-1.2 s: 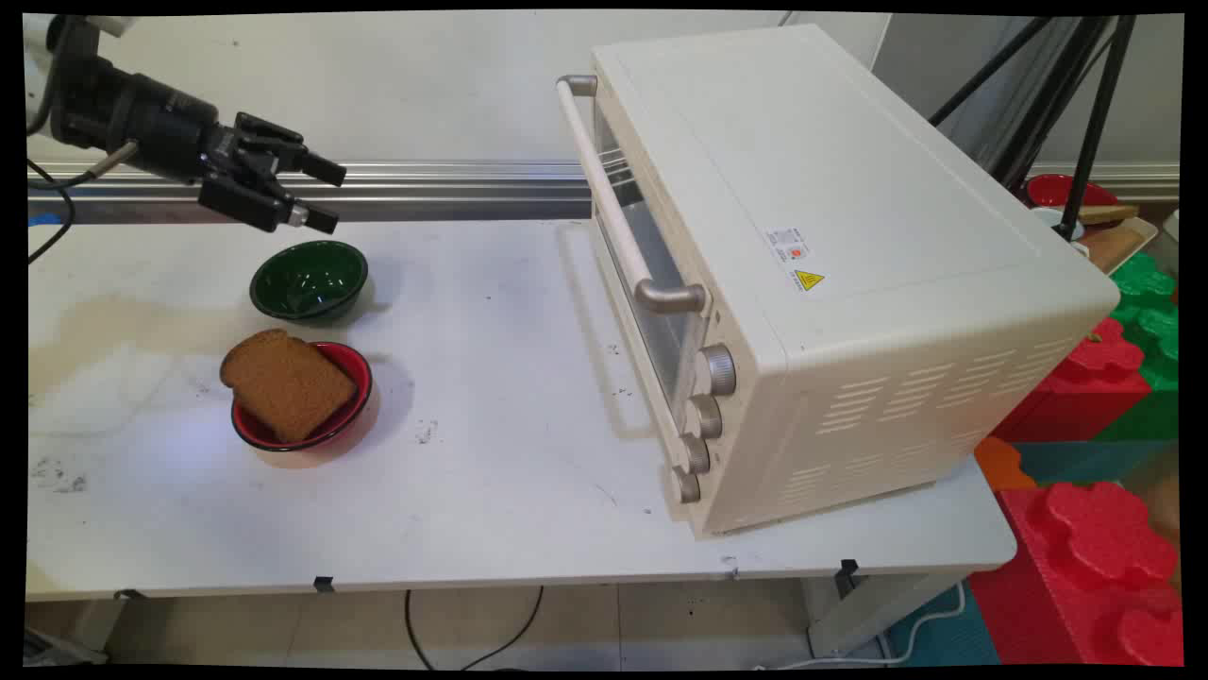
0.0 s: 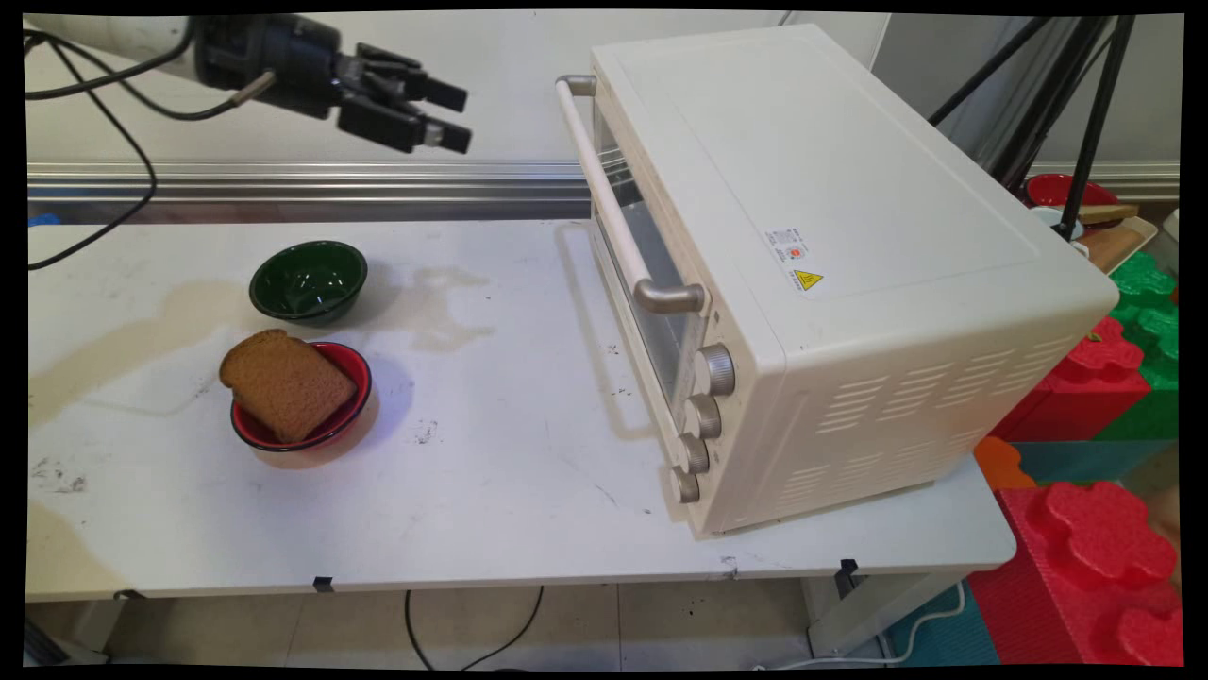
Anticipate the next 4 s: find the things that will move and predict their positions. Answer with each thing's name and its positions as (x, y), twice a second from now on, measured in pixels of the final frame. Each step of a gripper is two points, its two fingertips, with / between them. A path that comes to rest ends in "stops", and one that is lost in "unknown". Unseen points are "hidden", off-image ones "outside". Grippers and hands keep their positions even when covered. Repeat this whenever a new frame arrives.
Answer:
glass oven door with handle: (632, 247) (632, 247) (632, 247) (632, 248) (629, 249) (621, 251) (592, 263) (562, 281) (544, 295)
black robot gripper: (464, 100)/(468, 142) (512, 109)/(511, 140) (559, 118)/(554, 139) (598, 127)/(590, 140) (604, 137)/(597, 151) (603, 152)/(595, 166) (563, 186)/(554, 199) (510, 233)/(501, 244) (478, 264)/(468, 276)

